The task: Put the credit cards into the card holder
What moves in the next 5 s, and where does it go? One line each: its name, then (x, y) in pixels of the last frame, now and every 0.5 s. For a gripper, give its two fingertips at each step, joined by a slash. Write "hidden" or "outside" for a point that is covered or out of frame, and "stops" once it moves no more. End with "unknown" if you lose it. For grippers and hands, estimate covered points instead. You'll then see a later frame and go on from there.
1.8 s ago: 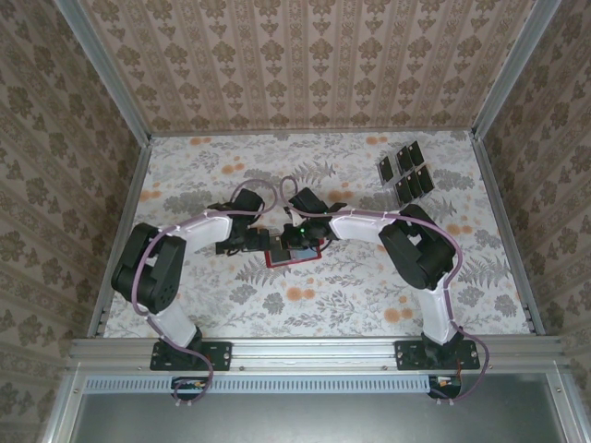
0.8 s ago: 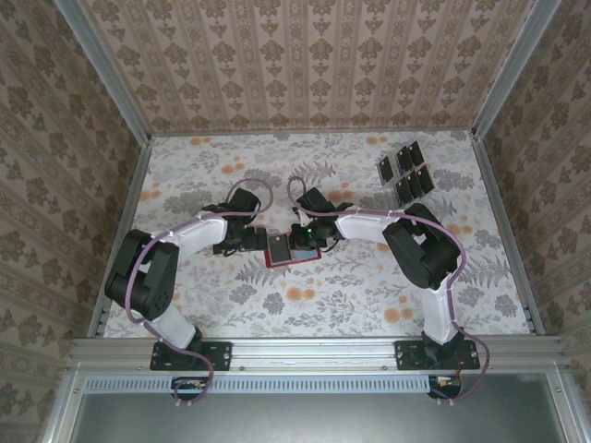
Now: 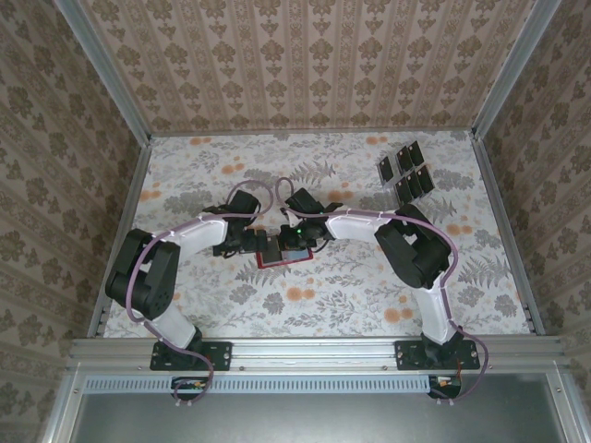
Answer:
robot's left gripper: (227, 249)/(258, 246) (226, 248)/(258, 245) (229, 248)/(260, 246) (230, 249)/(261, 247) (229, 243)/(260, 240) (246, 252)/(277, 250) (259, 254)/(290, 253) stops
robot's right gripper: (281, 247)/(283, 247) (285, 236)/(298, 234) (289, 237)/(303, 234) (284, 238)/(298, 237) (280, 239)/(294, 239) (281, 239)/(295, 240) (280, 238)/(294, 240) (280, 238)/(294, 240) (279, 238)/(293, 240) (284, 230)/(298, 233) (289, 237)/(303, 241)

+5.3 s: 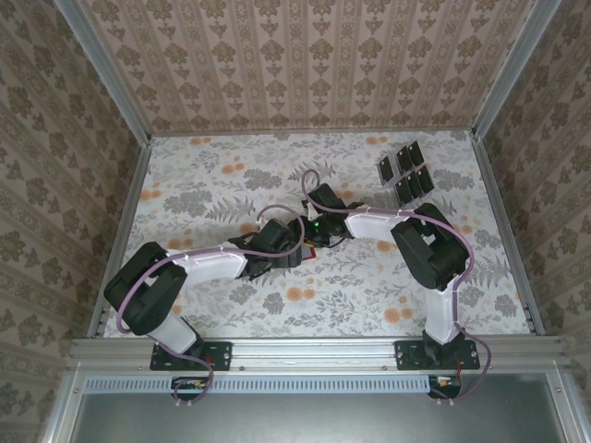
robot's left gripper: (262, 253)/(293, 252) (253, 244)/(284, 242) (227, 242)/(258, 234) (222, 245)/(253, 236) (221, 249)/(251, 240) (230, 253)/(259, 244) (232, 250)/(262, 242) (234, 248)/(264, 240) (242, 239)/(272, 231) (252, 231)/(280, 223) (252, 231)/(280, 224)
robot's right gripper: (287, 239)/(300, 242) (283, 235)/(297, 239) (278, 240)/(291, 244) (262, 249)/(277, 252) (265, 244)/(279, 247) (331, 179)/(347, 182) (377, 162)/(389, 162) (383, 160)/(394, 160) (383, 166)/(394, 166) (383, 167)/(390, 168) (384, 167)/(386, 167)

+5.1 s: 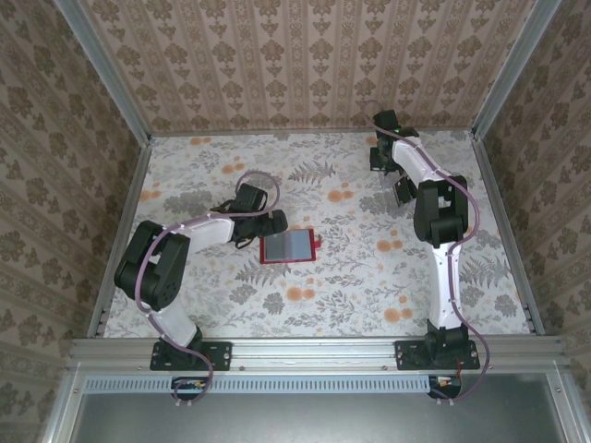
black credit card: (380, 161) (377, 153) (346, 185) (309, 226) (302, 238) (304, 242) (304, 243) (304, 243) (302, 241) (296, 238) (292, 237)
robot's left gripper: (252, 231)/(280, 224) (252, 231)/(280, 223) (245, 227)/(274, 221) (232, 245)/(262, 240) (233, 246)/(263, 242) (239, 240)/(269, 239) (243, 239)/(274, 241) (241, 244)/(272, 246) (239, 244)/(270, 246) stops
robot's right gripper: (384, 166)/(385, 166) (380, 162)/(381, 162) (357, 154)/(357, 154) (307, 229)/(307, 229) (297, 232)/(298, 232) (305, 241)/(305, 241) (306, 240)/(306, 241) (306, 241)/(307, 241) (307, 240)/(307, 240) (303, 239)/(303, 239) (296, 236)/(296, 236)

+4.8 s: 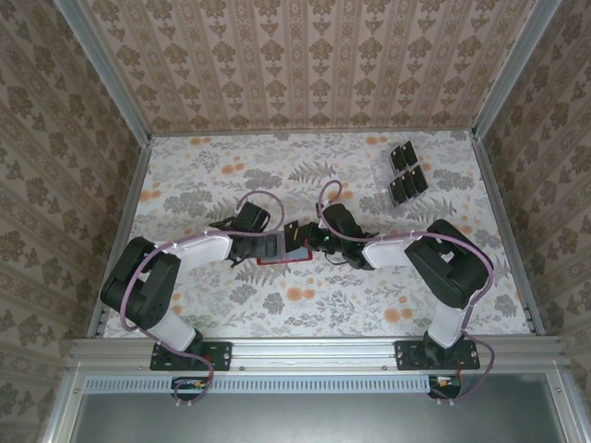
black credit card: (293, 236) (292, 237) (291, 238) (290, 239) (289, 240) (289, 242) (288, 244) (285, 245) (280, 245) stops
robot's left gripper: (237, 247)/(268, 247) (237, 247)/(268, 247) (237, 247)/(268, 247) (237, 247)/(268, 247) (237, 247)/(268, 247) (237, 247)/(268, 247) (237, 247)/(268, 247) (237, 247)/(268, 247) (235, 248)/(266, 247) (220, 251)/(252, 246) (216, 258)/(248, 252)
robot's right gripper: (296, 234)/(297, 235) (296, 236)/(296, 237) (295, 237)/(295, 237) (293, 238)/(294, 238) (293, 240)/(293, 240) (292, 243)/(293, 243) (293, 245)/(293, 245) (289, 244)/(290, 244) (284, 244)/(284, 244) (276, 241)/(289, 246) (287, 238)/(291, 238)

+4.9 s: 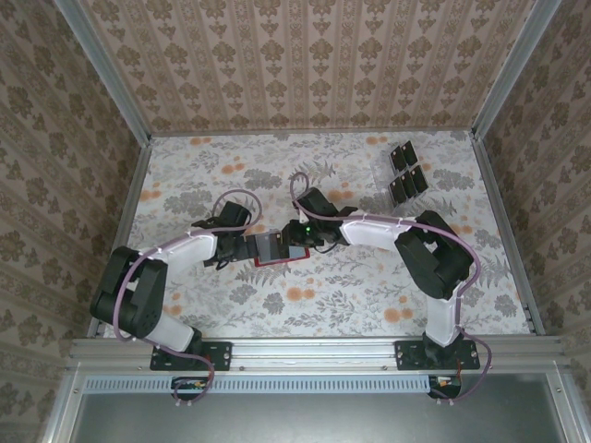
black credit card: (280, 246) (280, 246) (276, 246) (269, 247) (265, 248) (271, 248) (280, 249) (280, 249) (280, 249) (275, 251) (275, 251)
robot's right gripper: (285, 239)/(292, 240) (291, 243)/(293, 243) (286, 241)/(287, 241) (277, 244)/(279, 244) (271, 243)/(276, 243) (289, 243)/(296, 244) (295, 244)/(299, 244) (291, 244)/(291, 244) (289, 247)/(290, 247) stops

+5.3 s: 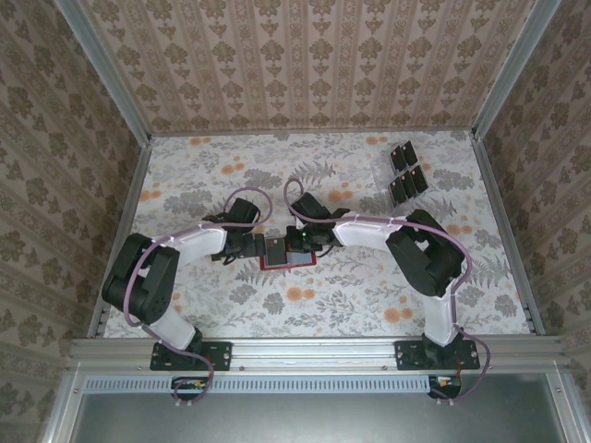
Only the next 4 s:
robot's left gripper: (225, 253)/(256, 249) (226, 253)/(256, 249) (224, 252)/(255, 249) (220, 247)/(252, 241) (237, 254)/(269, 251) (249, 256)/(280, 254) (256, 256)/(287, 255) stops
robot's right gripper: (288, 247)/(288, 247) (285, 249)/(286, 249) (283, 248)/(285, 248) (294, 239)/(304, 238) (290, 243)/(301, 243) (283, 242)/(295, 243) (282, 241)/(294, 243) (281, 241)/(294, 243) (284, 239)/(299, 241)

